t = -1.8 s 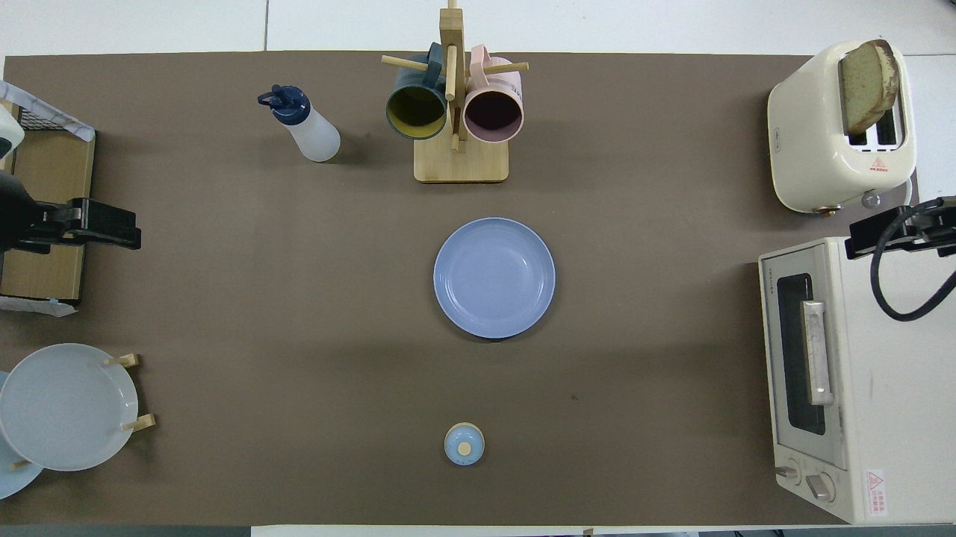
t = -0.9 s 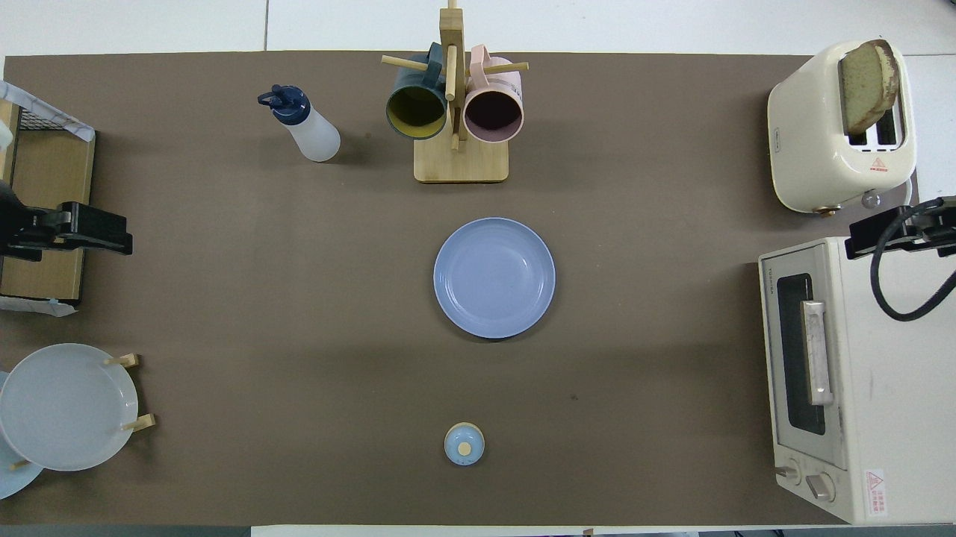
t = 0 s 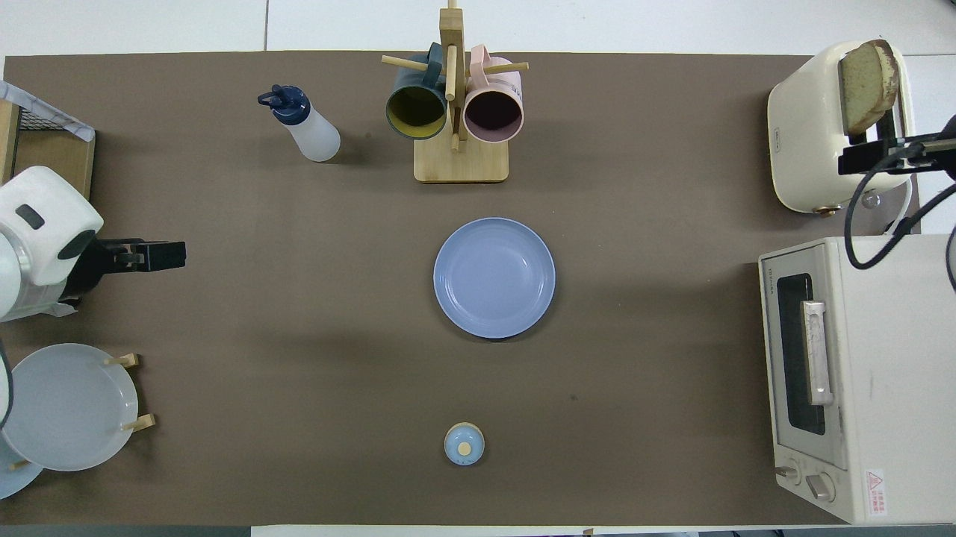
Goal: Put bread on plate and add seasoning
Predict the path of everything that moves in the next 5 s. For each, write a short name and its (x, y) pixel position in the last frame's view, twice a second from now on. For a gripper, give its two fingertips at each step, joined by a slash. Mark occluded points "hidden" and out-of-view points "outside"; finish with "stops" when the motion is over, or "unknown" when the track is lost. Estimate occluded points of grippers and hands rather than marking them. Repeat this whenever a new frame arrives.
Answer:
slice of bread: (866, 90) (866, 90) (866, 90) (865, 90) (832, 101) (758, 131) (597, 206) (484, 270) (487, 273) (509, 276) (521, 276)
squeeze bottle with blue cap: (305, 125) (305, 125) (305, 125) (305, 125) (305, 125) (305, 125) (305, 125) (304, 125) (300, 123) (290, 113) (277, 128)
robot's left gripper: (177, 247)/(104, 246) (247, 249)/(183, 243) (306, 223)/(252, 213) (328, 199)/(275, 190) (326, 162)/(272, 158) (330, 131)/(276, 129) (331, 122)/(278, 119) (335, 121)/(282, 120) (326, 117)/(294, 118) (320, 112)/(291, 110) (293, 136)/(263, 123)
robot's right gripper: (917, 158)/(843, 162) (901, 110)/(837, 116) (903, 85)/(842, 91) (885, 88)/(871, 93) (922, 73)/(915, 77) (792, 119)/(786, 122) (610, 206)/(605, 207) (493, 274)/(489, 275) (484, 279)/(479, 280) (542, 278)/(538, 278) (556, 278)/(536, 279)

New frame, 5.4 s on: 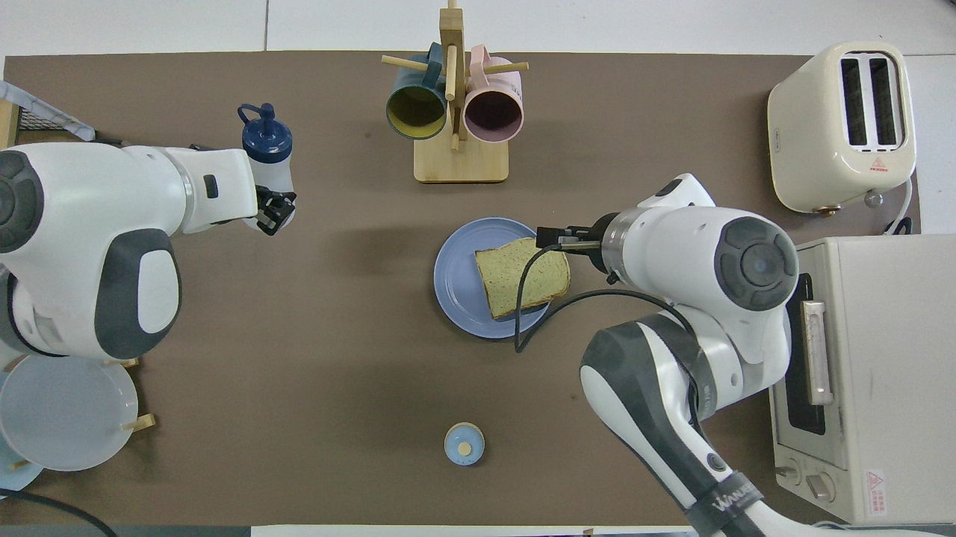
squeeze bottle with blue cap: (272, 170) (314, 247) (362, 295) (370, 302) (369, 303) (367, 303) (367, 303) (369, 304) (372, 307) stops
robot's left gripper: (287, 194)/(261, 173) (310, 289)/(294, 258) (353, 335)/(342, 302) (353, 340)/(343, 306) (353, 340)/(343, 306) (351, 339)/(341, 305) (351, 339)/(341, 305) (351, 339)/(341, 305) (353, 340)/(343, 306) stops
robot's right gripper: (601, 239)/(546, 235) (699, 222)/(634, 210) (818, 247)/(747, 241) (869, 265)/(789, 262) (904, 258)/(820, 259) (928, 263)/(842, 264) (924, 261)/(838, 263) (797, 276)/(728, 281) (543, 284)/(484, 282) (425, 299)/(397, 298) (426, 292)/(400, 290)

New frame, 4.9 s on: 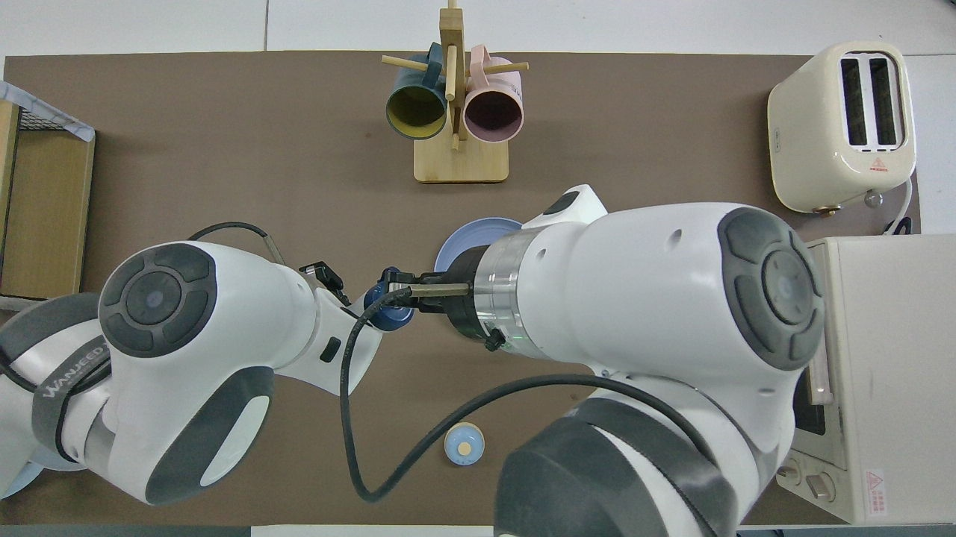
robot's right gripper: (426, 293)/(399, 292) (426, 289)/(404, 288) (422, 289)/(409, 288) (417, 287)/(416, 287) (427, 287)/(406, 285) (426, 282)/(407, 280) (419, 277)/(416, 277) (423, 269)/(420, 268) (437, 267)/(435, 266) (449, 243)/(446, 242) (469, 240)/(466, 239)

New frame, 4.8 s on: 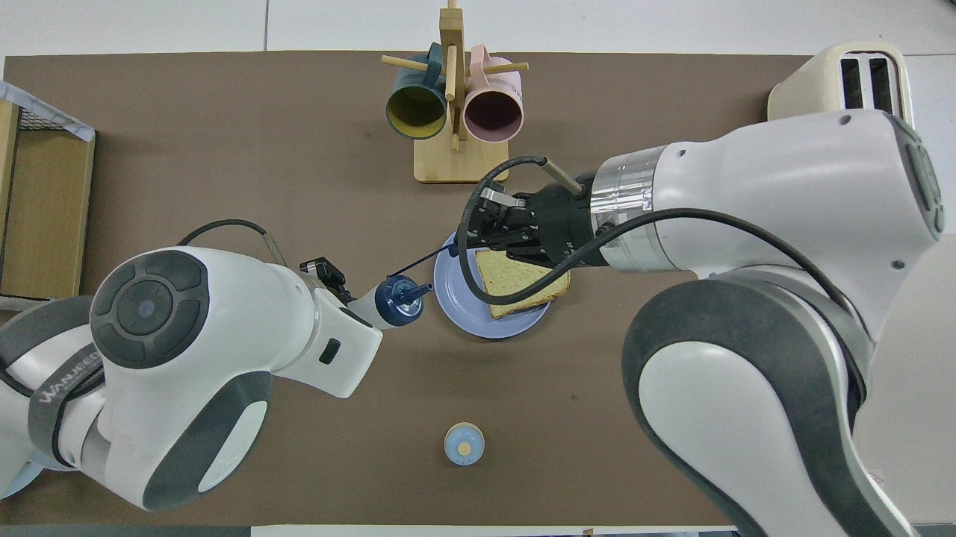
squeeze bottle with blue cap: (376, 307) (375, 309) (371, 306) (354, 295) (363, 278) (363, 265) (377, 259) (394, 253) (415, 246) (425, 245) (411, 233)
robot's left gripper: (360, 338)/(351, 303) (358, 340)/(349, 306) (349, 337)/(341, 302) (325, 322)/(315, 288) (334, 298)/(324, 266) (340, 272)/(334, 240) (356, 271)/(358, 240) (367, 262)/(378, 233) (391, 246)/(411, 220) (409, 247)/(432, 224) (367, 218)/(387, 193)
robot's right gripper: (464, 236)/(462, 235) (506, 244)/(482, 235) (721, 253)/(647, 244) (883, 267)/(800, 266) (922, 263)/(840, 261) (902, 259)/(819, 261) (896, 259)/(815, 260) (918, 254)/(837, 250) stops

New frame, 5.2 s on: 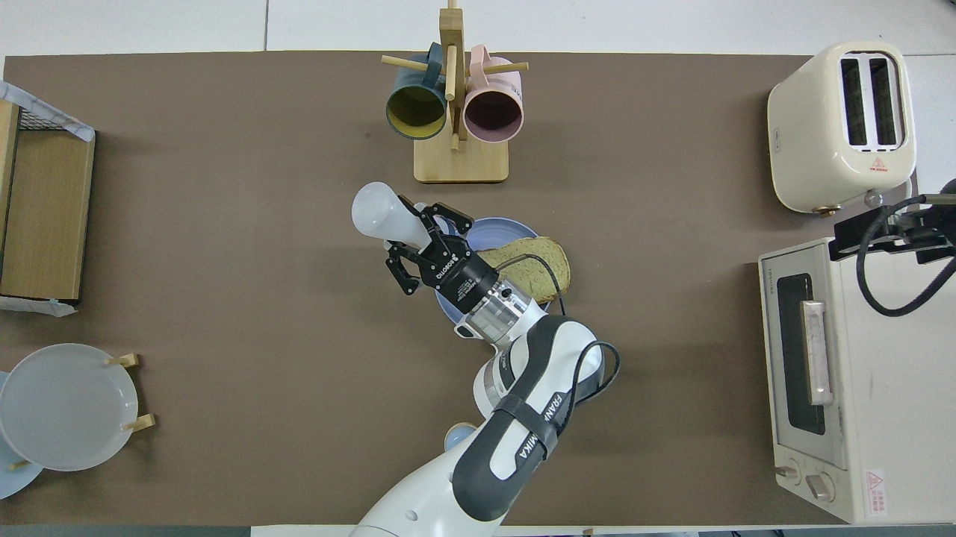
squeeze bottle with blue cap: (399, 222) (447, 264) (412, 237) (438, 246) (438, 256) (398, 245) (364, 215) (318, 168) (280, 131) (279, 113) (296, 103)
robot's left gripper: (376, 221)/(396, 197) (428, 264)/(451, 242) (382, 230)/(402, 205) (422, 249)/(442, 225) (419, 254)/(439, 229) (378, 256)/(384, 229) (342, 243)/(330, 214) (303, 192)/(275, 170) (288, 140)/(255, 133) (309, 111)/(281, 109) (323, 100)/(295, 97)

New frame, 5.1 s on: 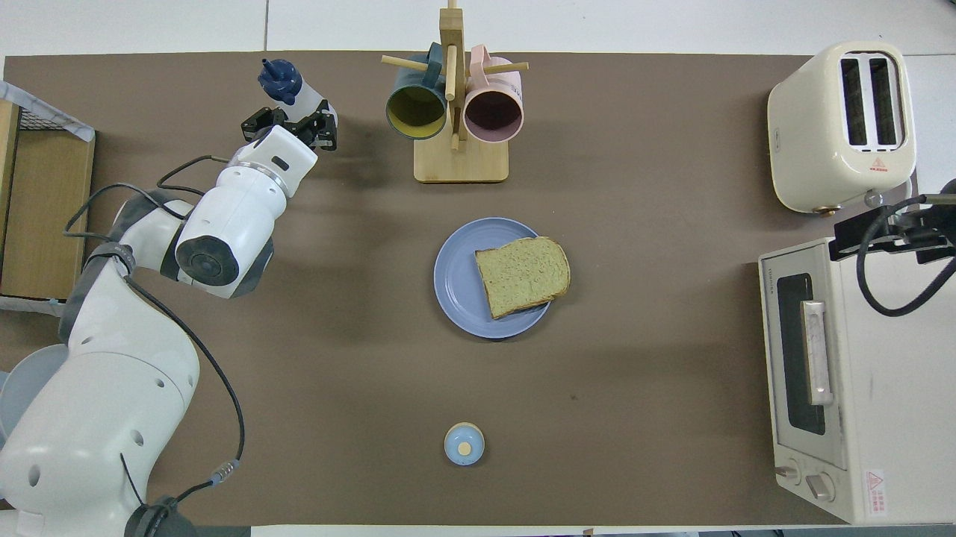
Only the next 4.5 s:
squeeze bottle with blue cap: (299, 101) (304, 113) (309, 125) stops
robot's left gripper: (323, 100)/(295, 98) (326, 115)/(303, 112) (338, 128)/(288, 122) (333, 151)/(283, 145) (336, 178)/(279, 172) (336, 194)/(269, 191) (189, 251)/(110, 245) (90, 271)/(10, 262) (73, 266)/outside (63, 257)/outside

